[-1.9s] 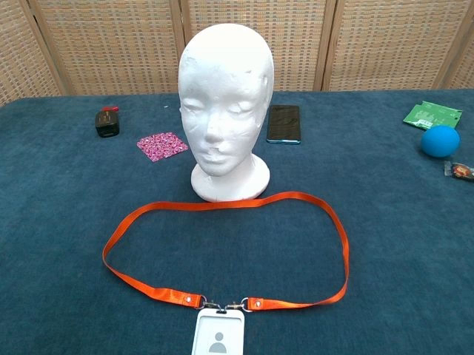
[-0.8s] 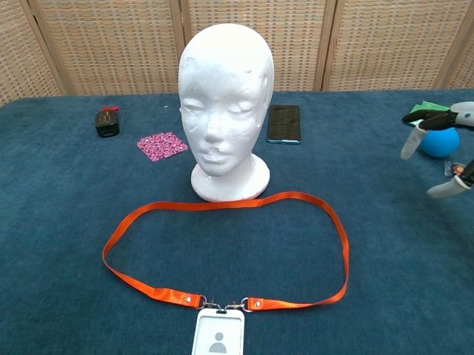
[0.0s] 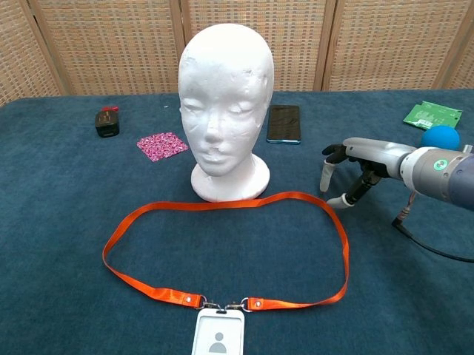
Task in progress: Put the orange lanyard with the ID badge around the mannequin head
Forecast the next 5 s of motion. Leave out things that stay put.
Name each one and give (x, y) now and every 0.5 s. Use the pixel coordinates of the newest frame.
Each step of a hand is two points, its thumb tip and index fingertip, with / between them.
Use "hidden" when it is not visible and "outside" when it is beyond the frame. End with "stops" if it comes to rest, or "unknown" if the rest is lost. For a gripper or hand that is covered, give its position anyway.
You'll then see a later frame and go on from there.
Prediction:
orange lanyard with ID badge: (224, 275) (224, 275) (223, 275) (222, 275) (221, 275) (224, 276) (226, 275) (228, 274) (230, 272) stops
left robot hand: outside outside outside outside outside outside outside (105, 186)/(119, 160) (132, 199)/(144, 176) (161, 211)/(171, 191) (170, 214)/(176, 201)
right robot hand: (328, 202)/(324, 190) (320, 202)/(317, 192) (313, 200)/(311, 193) (306, 196)/(306, 190) (306, 195)/(307, 190) (322, 197)/(322, 192) (336, 197)/(335, 192) (339, 193)/(338, 188) (344, 188)/(342, 184) (346, 186)/(345, 182) (348, 185)/(347, 180)

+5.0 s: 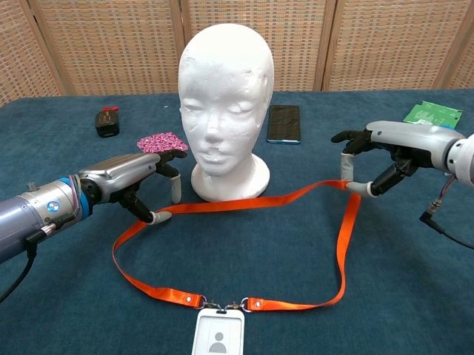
orange lanyard with ID badge: (233, 271) (233, 272) (232, 272) (229, 274) (230, 266) (240, 235) (240, 171) (248, 122) (244, 122) (247, 161) (248, 184)
left robot hand: (170, 214)/(176, 201) (170, 212)/(171, 207) (161, 207)/(161, 203) (143, 189)/(146, 183) (141, 166)/(144, 160) (141, 118)/(146, 111) (137, 40)/(139, 34) (144, 0)/(147, 0) (156, 3)/(158, 0) (168, 39)/(167, 0) (169, 54)/(166, 0)
right robot hand: (348, 185)/(347, 180) (350, 188)/(348, 183) (351, 189)/(350, 185) (354, 200)/(351, 195) (364, 192)/(359, 187) (381, 142)/(376, 137) (381, 32)/(378, 24) outside outside outside (347, 23)/(347, 0)

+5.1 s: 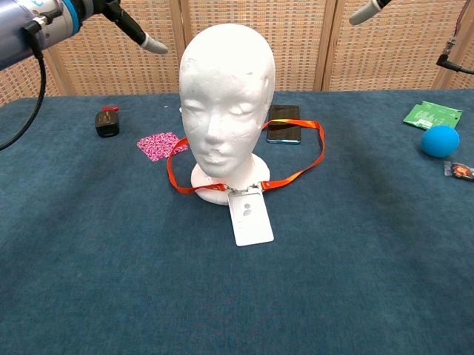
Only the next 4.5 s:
orange lanyard with ID badge: (248, 184) (248, 184) (248, 184) (248, 184) (248, 184) (248, 184) (253, 198) (261, 233) (266, 245) (267, 248)
left robot hand: (166, 50)/(163, 0) (21, 49)/(19, 0) outside outside outside outside outside outside outside outside
right robot hand: (352, 21)/(352, 0) (465, 4)/(467, 0) (473, 122)/(430, 75) (380, 190)/(330, 163) (319, 226)/(273, 206) (302, 242)/(260, 223) (310, 268)/(265, 251) (332, 322)/(273, 305) (356, 258)/(302, 252) outside

